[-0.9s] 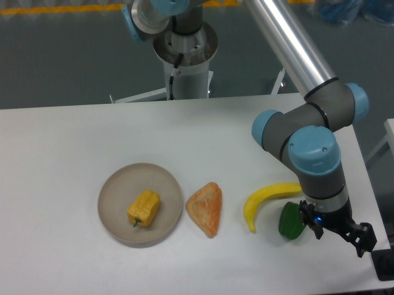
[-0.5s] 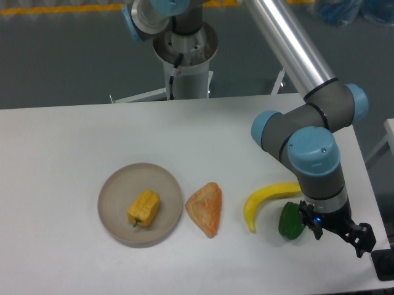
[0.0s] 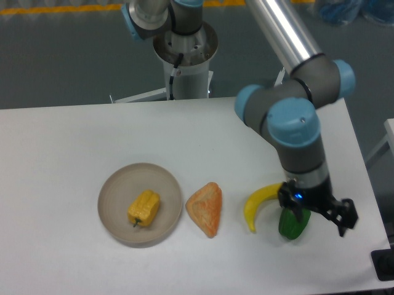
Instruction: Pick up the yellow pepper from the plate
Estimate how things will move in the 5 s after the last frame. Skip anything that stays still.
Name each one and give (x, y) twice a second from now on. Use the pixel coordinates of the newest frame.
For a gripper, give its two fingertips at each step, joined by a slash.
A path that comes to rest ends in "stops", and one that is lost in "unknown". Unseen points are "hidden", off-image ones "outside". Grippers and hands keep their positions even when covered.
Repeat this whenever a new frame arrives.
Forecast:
yellow bell pepper: (144, 208) (144, 208) (144, 208) (144, 208) (144, 208) (144, 208) (143, 209) (146, 212) (200, 198) (263, 181) (279, 179)
gripper: (344, 237)/(304, 223) (276, 193)/(237, 186) (215, 186)/(178, 176) (169, 202)/(138, 188) (160, 206)/(132, 192) (160, 208)/(131, 193) (155, 207)/(138, 199) (152, 208)/(140, 202) (198, 202)/(185, 197) (279, 178)/(264, 171) (290, 178)/(276, 171)

